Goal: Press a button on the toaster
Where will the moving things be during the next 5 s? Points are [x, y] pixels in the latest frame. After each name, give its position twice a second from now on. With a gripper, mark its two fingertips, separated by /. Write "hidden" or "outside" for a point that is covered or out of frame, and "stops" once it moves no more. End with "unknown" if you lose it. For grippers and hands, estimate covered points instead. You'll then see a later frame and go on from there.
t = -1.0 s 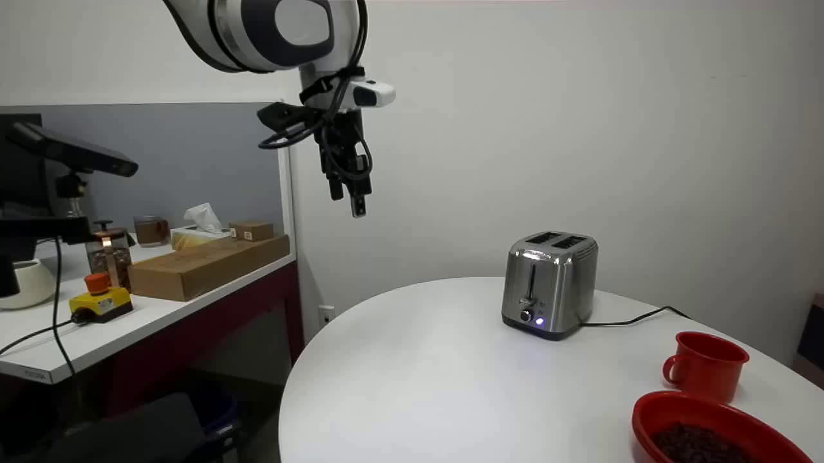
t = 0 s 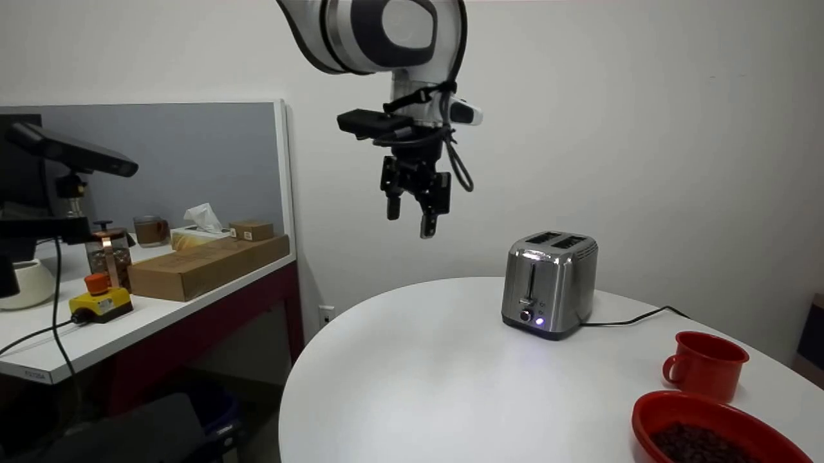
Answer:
gripper: [425, 237]/[394, 220] [492, 250]/[449, 239] [535, 258]/[488, 257] [577, 268]/[528, 272] [588, 295]/[538, 292] [566, 308]/[520, 303] [571, 319]/[524, 314] [573, 322]/[527, 319] [586, 325]/[539, 322] stops

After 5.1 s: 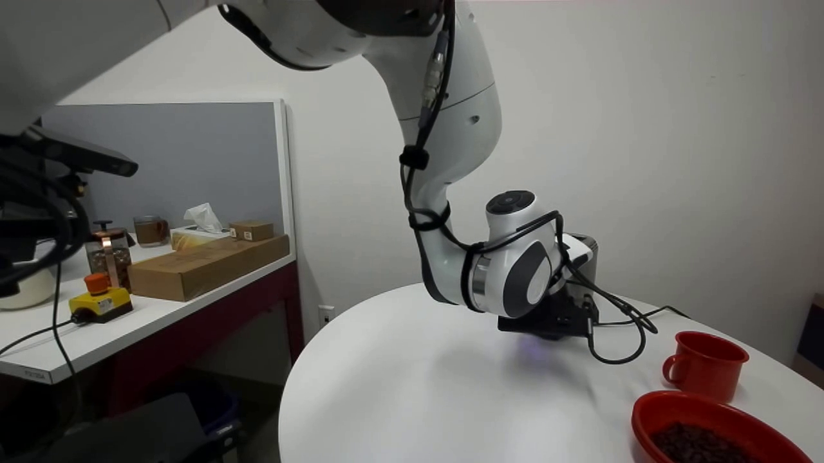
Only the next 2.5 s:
gripper: [582, 331]/[537, 328] [580, 327]/[536, 325] [579, 333]/[535, 328] [555, 323]/[514, 310] [518, 272]/[480, 256] [514, 228]/[470, 218]

